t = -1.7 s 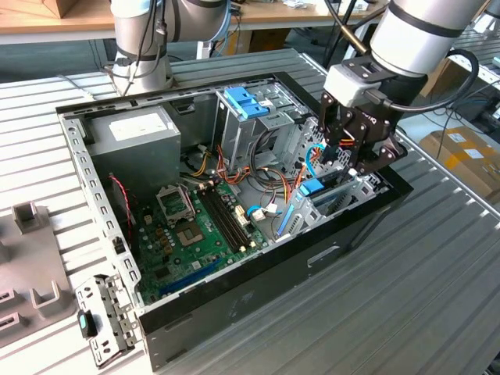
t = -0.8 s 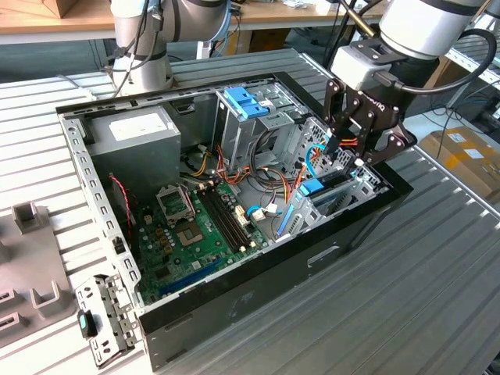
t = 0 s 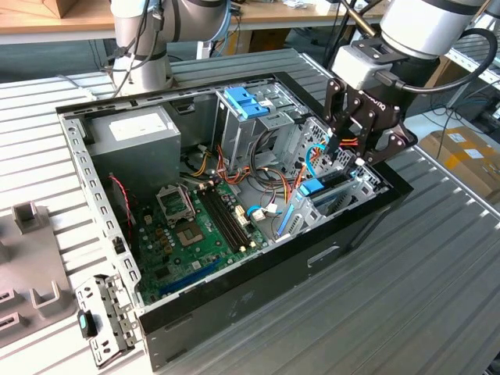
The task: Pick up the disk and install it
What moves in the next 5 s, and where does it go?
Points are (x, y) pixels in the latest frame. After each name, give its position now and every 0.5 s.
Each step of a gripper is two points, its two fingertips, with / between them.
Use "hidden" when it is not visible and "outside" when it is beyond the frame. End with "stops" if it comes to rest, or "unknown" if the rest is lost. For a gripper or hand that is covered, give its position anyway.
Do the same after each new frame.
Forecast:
gripper: (333, 151)/(351, 169) (332, 149)/(350, 166) (335, 147)/(352, 165) (336, 146)/(353, 164) (335, 146)/(352, 163) (334, 148)/(350, 165) (333, 149)/(350, 166) (335, 152)/(347, 164) (340, 157)/(342, 159) stops

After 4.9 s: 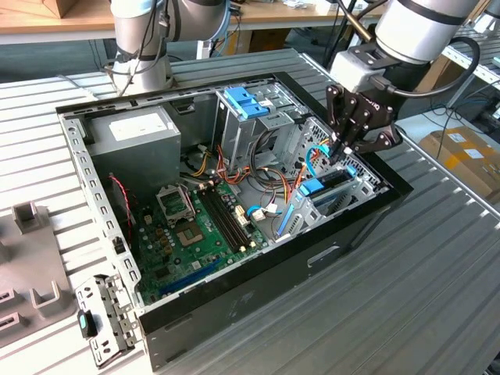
gripper: (337, 155)/(340, 157) (338, 154)/(341, 157) (337, 158)/(340, 160) (337, 158)/(339, 161) (335, 156)/(338, 159) (335, 160)/(338, 163) (335, 163)/(338, 166) stops

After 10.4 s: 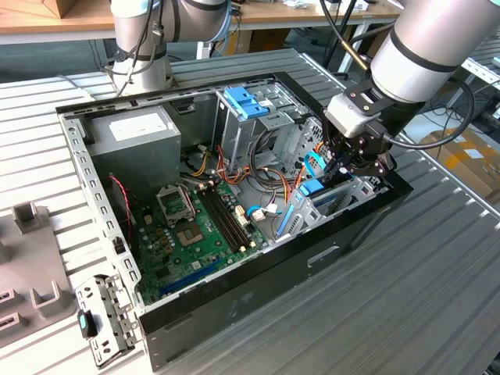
gripper: (333, 170)/(335, 173) (332, 169)/(336, 174) (332, 164)/(340, 173) (334, 160)/(342, 169) stops

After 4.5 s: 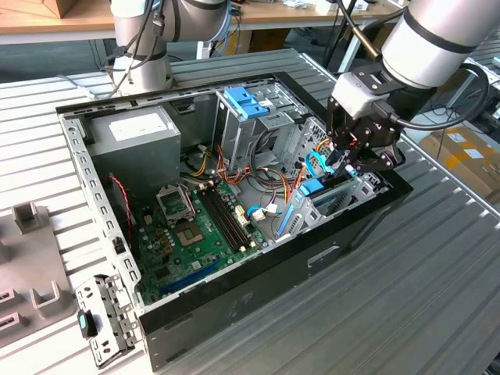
gripper: (334, 163)/(342, 172) (336, 161)/(344, 170) (339, 158)/(347, 167) (339, 158)/(347, 167) (339, 158)/(346, 167) (340, 157)/(347, 166) (341, 154)/(349, 163) (341, 154)/(349, 163) (342, 153)/(350, 162) stops

